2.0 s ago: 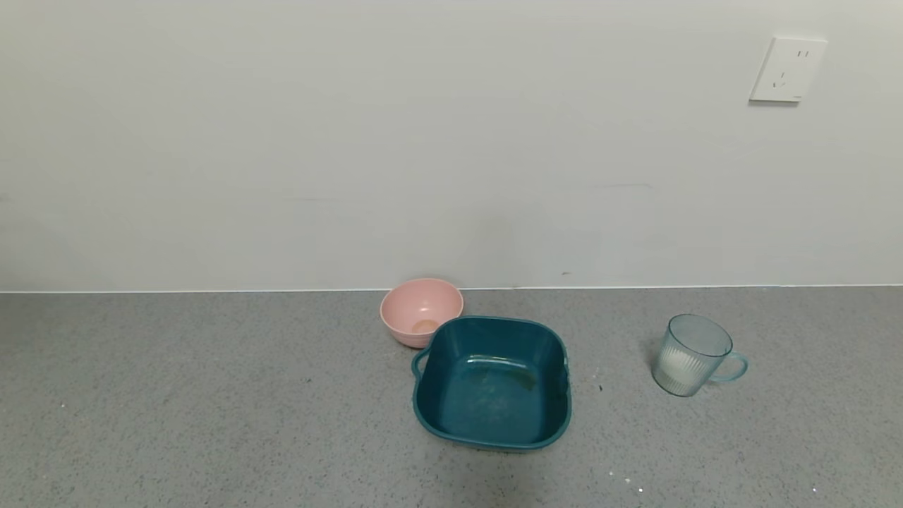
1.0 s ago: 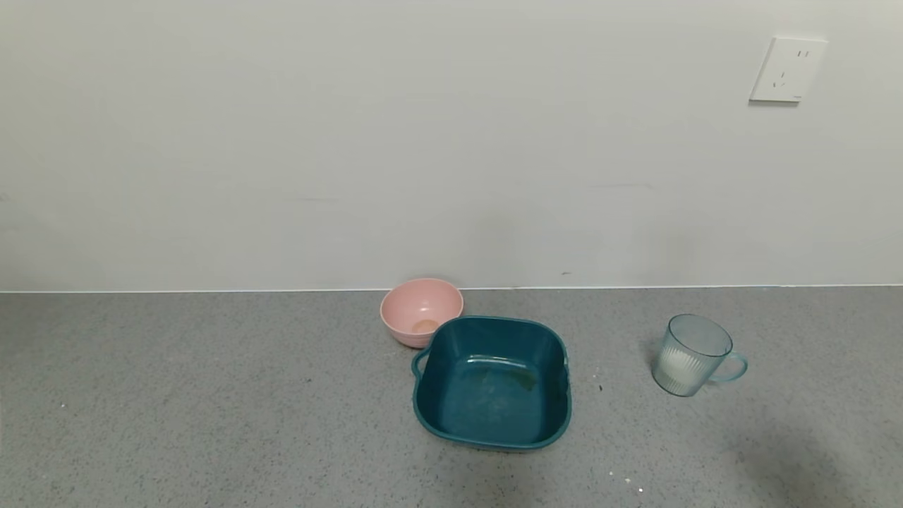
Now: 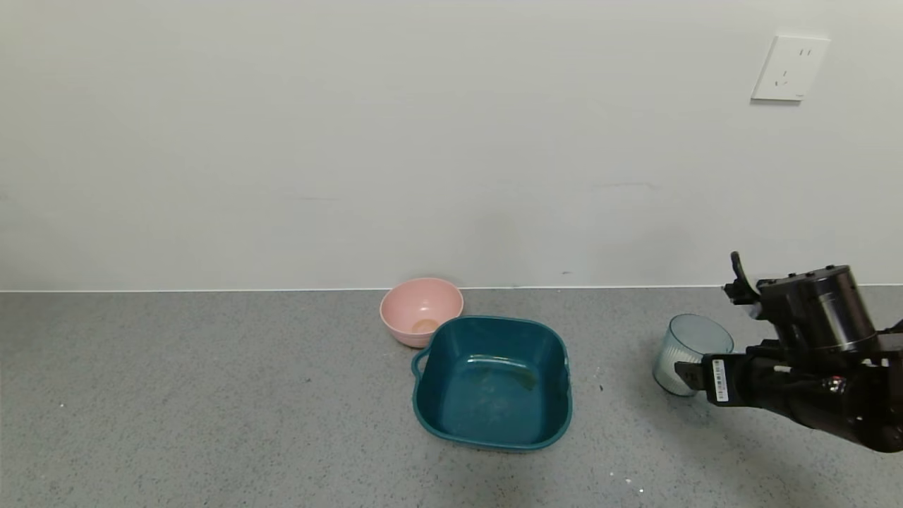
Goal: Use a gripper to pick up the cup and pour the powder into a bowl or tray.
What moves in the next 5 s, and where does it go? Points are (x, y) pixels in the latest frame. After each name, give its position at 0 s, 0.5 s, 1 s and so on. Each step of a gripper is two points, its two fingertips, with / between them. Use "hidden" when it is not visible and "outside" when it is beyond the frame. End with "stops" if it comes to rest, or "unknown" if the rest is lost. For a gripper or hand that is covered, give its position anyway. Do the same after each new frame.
clear ribbed cup with handle: (694, 356) (694, 356) (694, 356) (694, 356) (694, 356) (694, 356) (694, 356) (692, 355) (689, 351) (688, 345) (686, 335)
white powder: (680, 370) (680, 370) (680, 370) hidden hidden hidden hidden (679, 369) (677, 366) (677, 360) (677, 351)
robot's right gripper: (686, 363)/(764, 362) (669, 381)/(747, 388) (657, 382)/(730, 392) (656, 383)/(728, 392) (651, 365)/(720, 374) (662, 359)/(731, 370) (657, 348)/(723, 359) (656, 348)/(722, 357) (657, 353)/(719, 362) (662, 354)/(713, 361) (655, 341)/(706, 343)

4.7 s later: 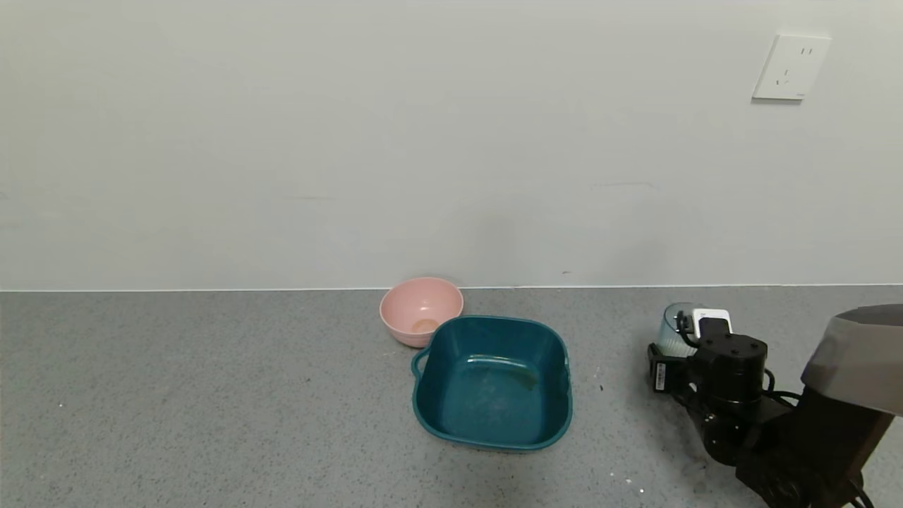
clear ribbed cup with handle: (687, 341) (684, 330) (682, 318) (664, 314) (644, 312) (624, 311) (604, 314) (589, 316) (586, 313) (584, 309) (578, 311)
white powder: (677, 357) (676, 345) (675, 333) (660, 331) (643, 330) (626, 329) (609, 332) (597, 334) (594, 332) hidden hidden
robot's right gripper: (658, 348)/(708, 352) (655, 337)/(706, 338) (652, 331)/(704, 327) (642, 330)/(693, 317) (630, 332)/(679, 312) (606, 337)/(651, 309) (591, 337)/(632, 304) (584, 350)/(617, 310) (589, 348)/(613, 303) (598, 339)/(615, 292) (597, 331)/(606, 283)

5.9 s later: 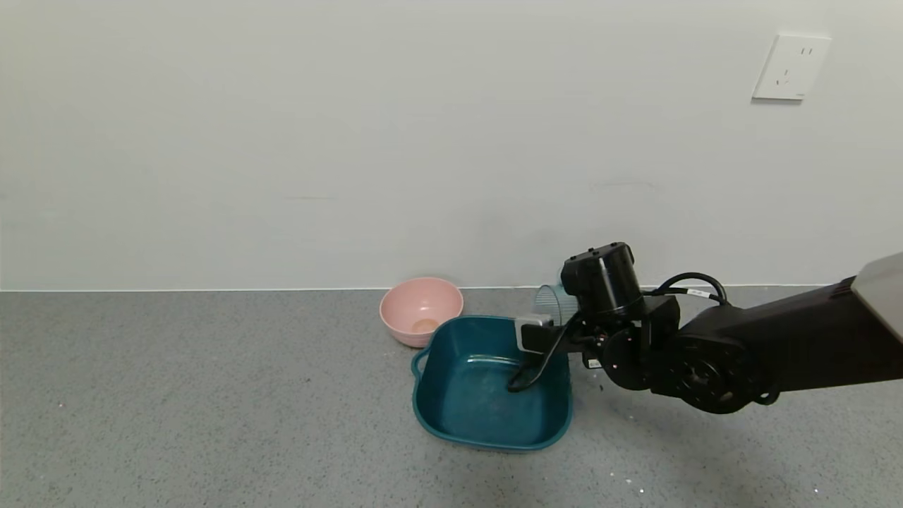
clear ribbed cup with handle: (567, 313) (563, 318) (558, 322) (554, 327) (550, 331) (547, 333) (547, 334) (548, 334) (552, 331) (564, 335) (583, 340)
white powder: hidden hidden hidden (538, 347) (530, 362) (525, 374) (522, 386) stops
robot's right gripper: (592, 330)/(589, 282) (592, 332)/(581, 285) (591, 325)/(572, 280) (591, 325)/(567, 282) (587, 328)/(561, 286) (587, 329)/(560, 287) (586, 329)/(559, 288) (586, 330)/(560, 288) (589, 333)/(568, 288) (594, 351)/(590, 301) (596, 377)/(613, 328)

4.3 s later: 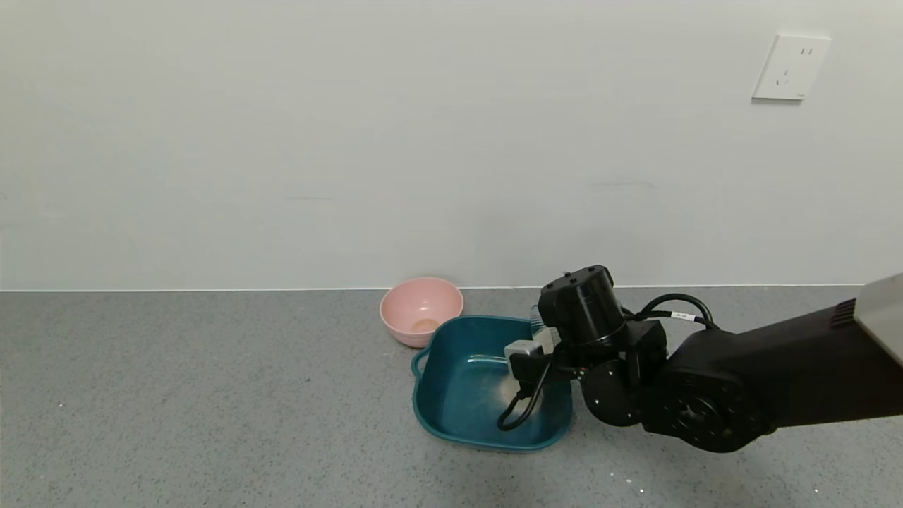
clear ribbed cup with handle: (559, 333) (575, 339) (601, 342) (631, 336) (659, 320) (669, 311) (658, 308) (647, 307) (644, 315) (643, 321) (643, 323)
robot's right gripper: (593, 345)/(582, 296) (596, 369)/(605, 318) (600, 377)/(631, 335) (622, 366)/(673, 342) (644, 339)/(701, 335) (650, 312)/(701, 313) (638, 311)/(683, 310) (625, 312)/(668, 310) (621, 320)/(663, 318) (616, 326)/(661, 323) (614, 327)/(665, 323)

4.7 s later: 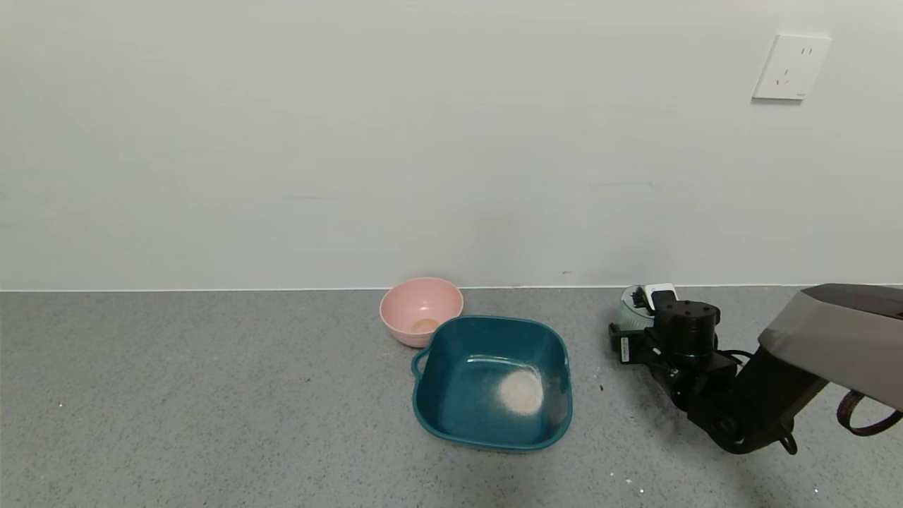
robot's right gripper: (615, 326)/(662, 323) (615, 330)/(667, 326) (618, 331)/(674, 329) (631, 338)/(695, 332) (708, 350)/(791, 339) (881, 399)/outside outside outside outside outside outside

